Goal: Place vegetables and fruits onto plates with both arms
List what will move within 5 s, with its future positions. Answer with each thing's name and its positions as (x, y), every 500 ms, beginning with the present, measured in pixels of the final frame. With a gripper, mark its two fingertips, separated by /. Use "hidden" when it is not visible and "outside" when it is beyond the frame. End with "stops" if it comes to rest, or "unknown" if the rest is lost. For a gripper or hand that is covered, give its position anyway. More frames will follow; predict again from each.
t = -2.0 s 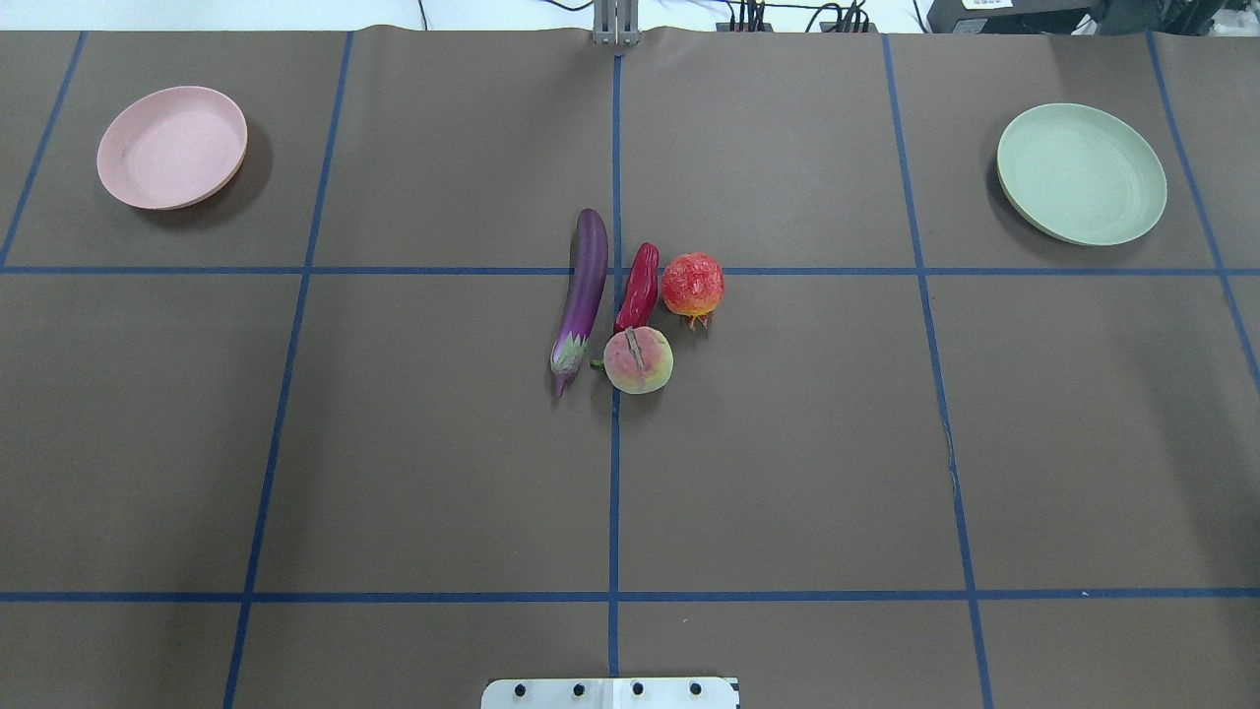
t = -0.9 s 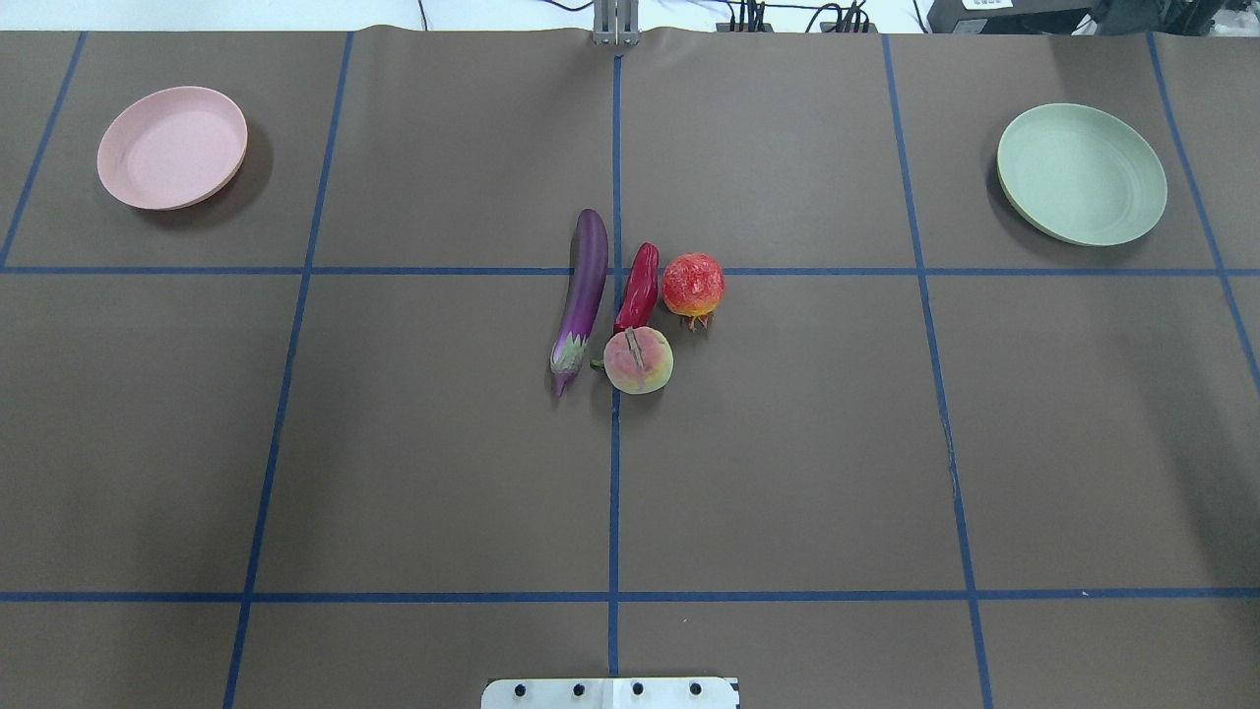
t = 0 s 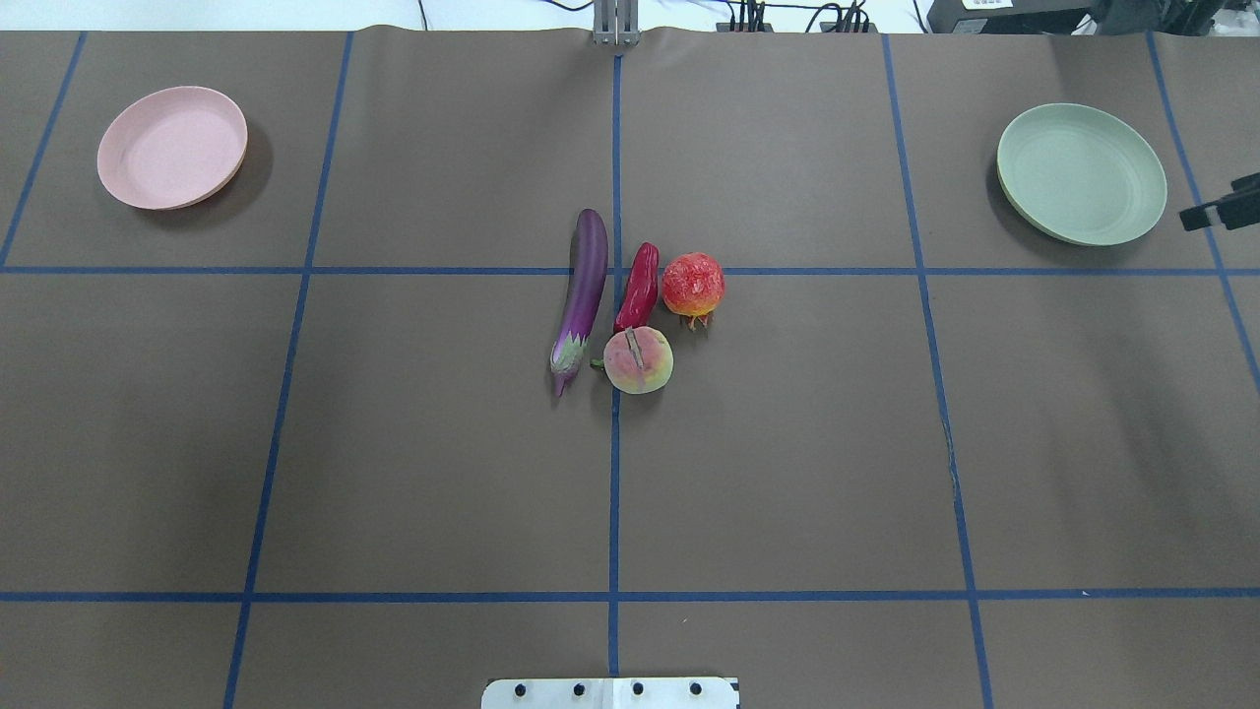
red pomegranate: (691, 286) (691, 286) (691, 286) (691, 286) (691, 286) (691, 286) (705, 264) (796, 215) (984, 156) (1077, 175) (1088, 190)
robot's right gripper: (1174, 219)/(1222, 191) (946, 201)/(1004, 187) (782, 237)/(854, 221) (674, 258)/(746, 246) (660, 278)/(729, 264) (656, 293)/(722, 279) (662, 285)/(720, 273) (751, 216)/(808, 200) (946, 166)/(999, 144) (1053, 192)/(1100, 169) (1046, 179)/(1102, 163)

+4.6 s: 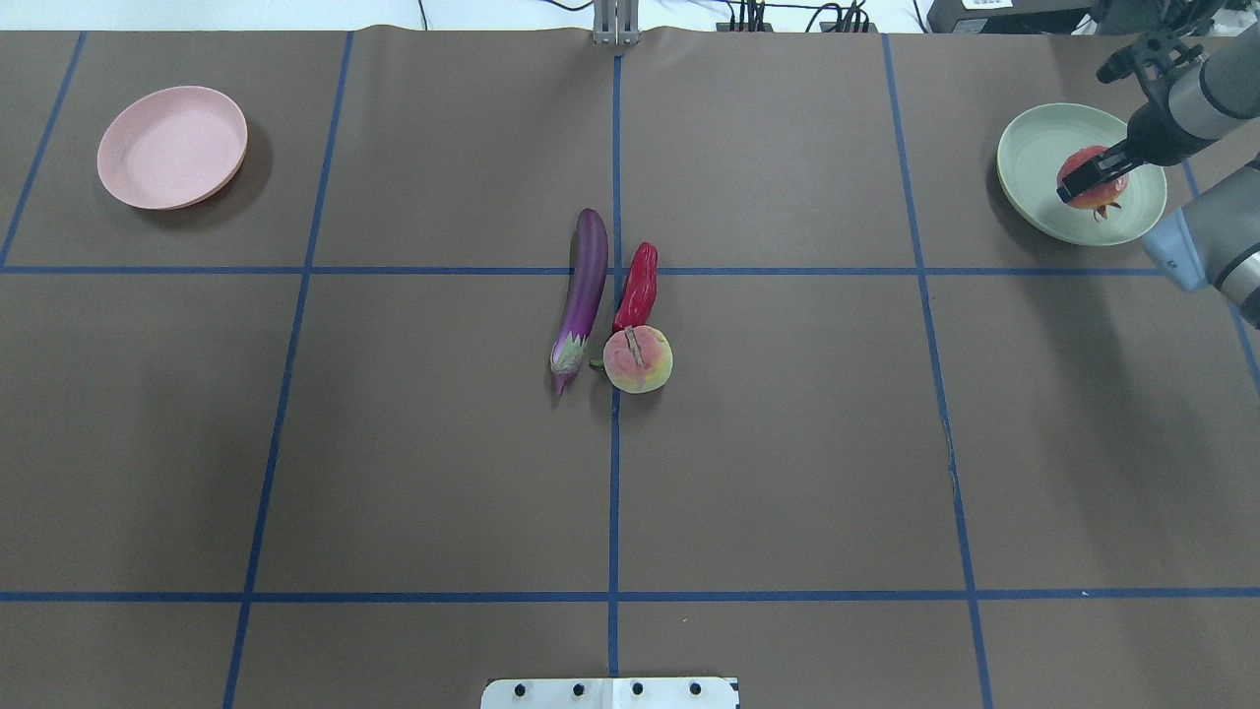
red pomegranate: (1093, 179) (1087, 193) (1082, 206) hidden (1081, 209) stops
pink and yellow peach: (638, 360) (638, 360) (638, 360) (638, 360) (638, 360) (638, 360) (638, 360) hidden (701, 270) (913, 145) (1072, 82)
robot's right gripper: (1058, 194)/(1105, 172) (1035, 170)/(1093, 158) (920, 148)/(985, 153) (742, 242)/(817, 240) (625, 340)/(701, 330) (608, 379)/(681, 365) (610, 376)/(680, 359) (601, 367)/(664, 351) (656, 294)/(721, 277) (875, 143)/(938, 119) (1041, 100)/(1091, 77)

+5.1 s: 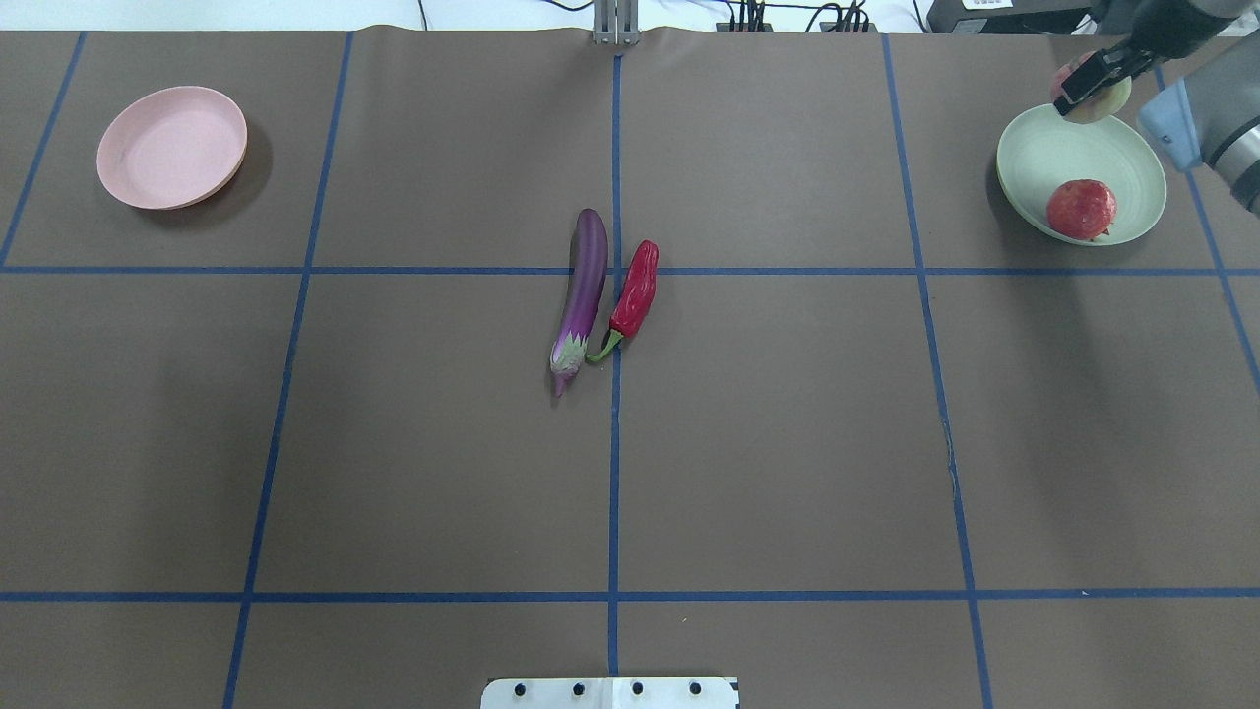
pink and yellow peach: (1093, 89) (1078, 119) stops
purple eggplant: (581, 299) (581, 299) (581, 299) (581, 299) (581, 299) (581, 299) (581, 299) (581, 299) (581, 299) (581, 299) (567, 259)
robot's left gripper: outside outside outside outside outside/(18, 139) (241, 162)/(312, 169) (420, 254)/(493, 262) (508, 323)/(579, 329) (535, 341)/(596, 346) (550, 341)/(595, 345) (557, 334)/(584, 336)
robot's right gripper: (1057, 108)/(1106, 86) (1072, 110)/(1132, 96) (1154, 101)/(1227, 98) outside outside stops

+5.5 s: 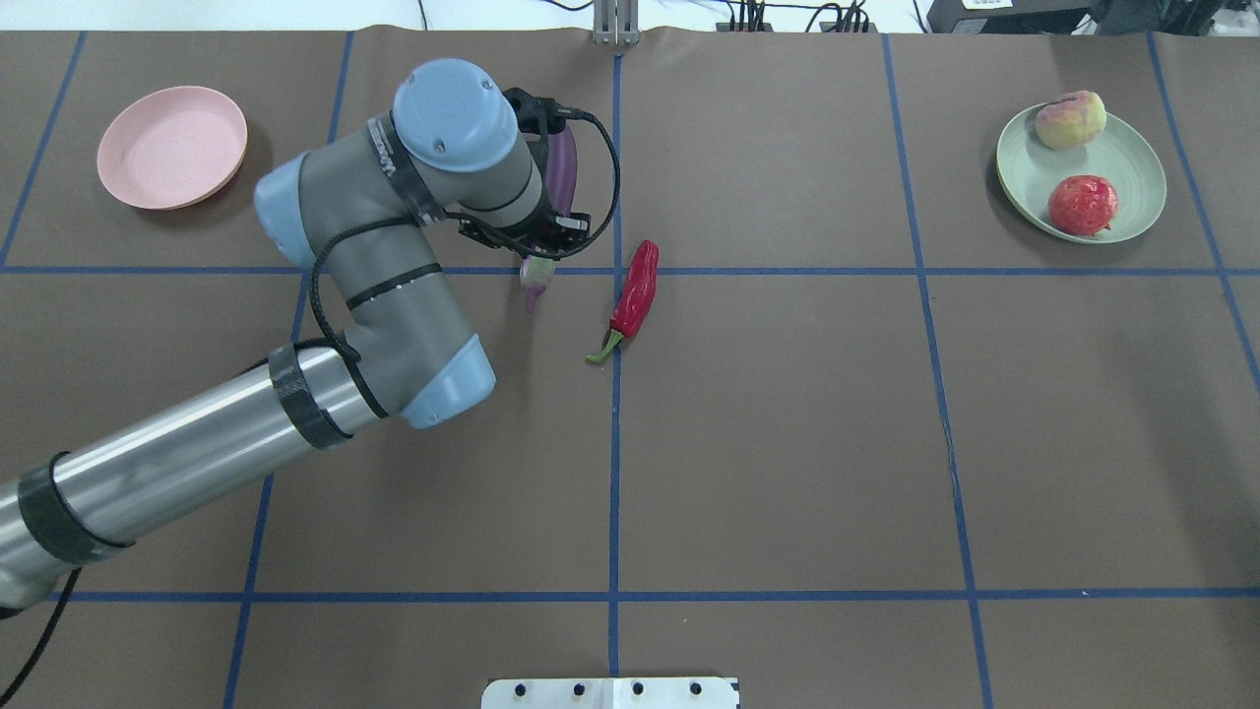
purple eggplant: (549, 209) (375, 123) (208, 83) (181, 113) (177, 135) stops
red chili pepper: (632, 299) (632, 299) (632, 299) (632, 299) (632, 299) (632, 299) (632, 299) (632, 299) (635, 299) (606, 251) (481, 166)
robot's left gripper: (523, 252)/(549, 254) (366, 148)/(393, 153) (168, 108)/(190, 118) (93, 128)/(120, 140) (97, 93)/(166, 120) (335, 139)/(403, 147) (541, 241)/(610, 242) (593, 297)/(660, 300) (620, 305)/(649, 306) (615, 271)/(637, 271) (484, 162)/(506, 164)

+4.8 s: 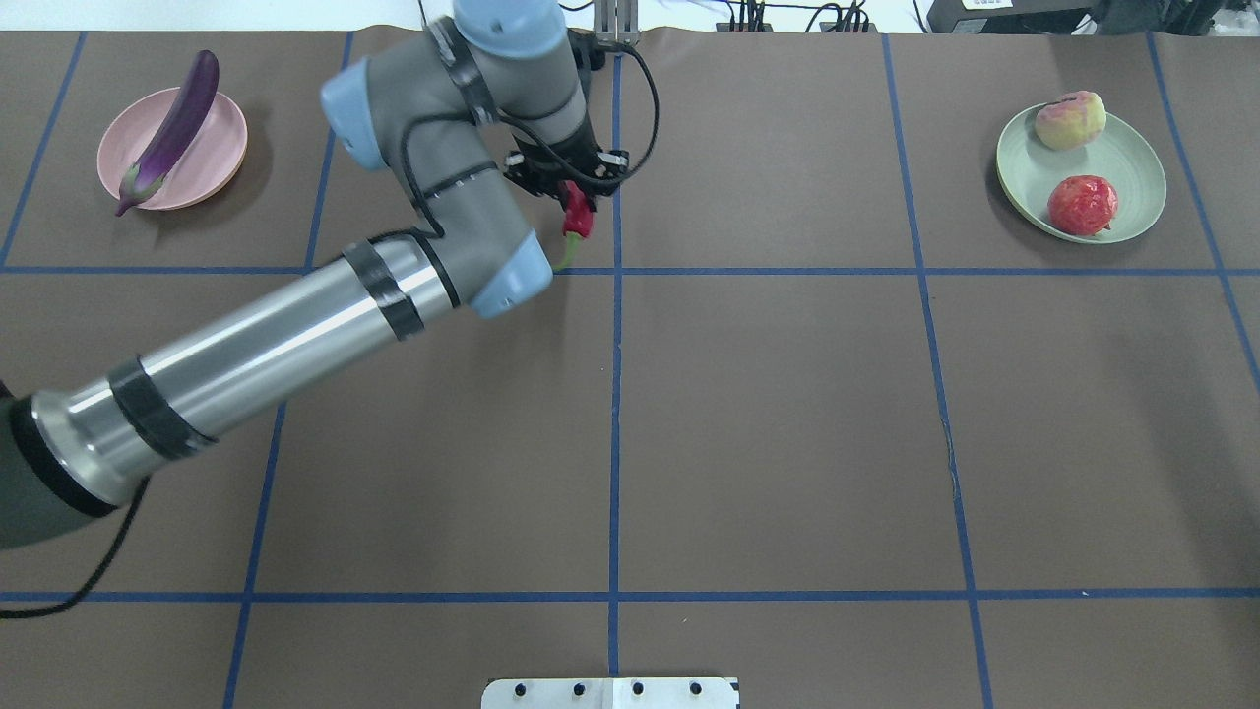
red chili pepper: (577, 203) (366, 122) (210, 118) (197, 160) stops
robot's left gripper: (565, 208)/(587, 209) (363, 126)/(384, 131) (185, 113)/(205, 124) (149, 112)/(190, 135) (92, 87)/(161, 120) outside/(3, 110) outside outside outside outside outside

